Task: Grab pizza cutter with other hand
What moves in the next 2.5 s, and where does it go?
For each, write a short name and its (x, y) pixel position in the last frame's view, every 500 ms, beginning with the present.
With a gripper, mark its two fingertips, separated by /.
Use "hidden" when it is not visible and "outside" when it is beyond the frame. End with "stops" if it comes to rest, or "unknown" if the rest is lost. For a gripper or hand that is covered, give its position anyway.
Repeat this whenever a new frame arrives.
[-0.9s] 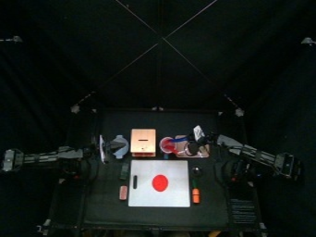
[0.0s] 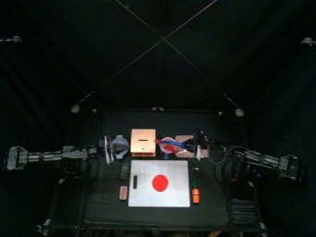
blue and red pizza cutter: (170, 143) (163, 151) (156, 161) (151, 169) (146, 172) (145, 173)
robot's left gripper: (128, 148)/(128, 148) (133, 149)/(133, 156) (137, 149)/(137, 160) (142, 161)/(140, 172) (145, 170)/(143, 181) (146, 172)/(144, 182)
robot's right gripper: (181, 149)/(182, 144) (177, 158)/(178, 153) (168, 164)/(169, 160) (160, 173)/(161, 170) (156, 176)/(156, 172) (155, 176)/(155, 173)

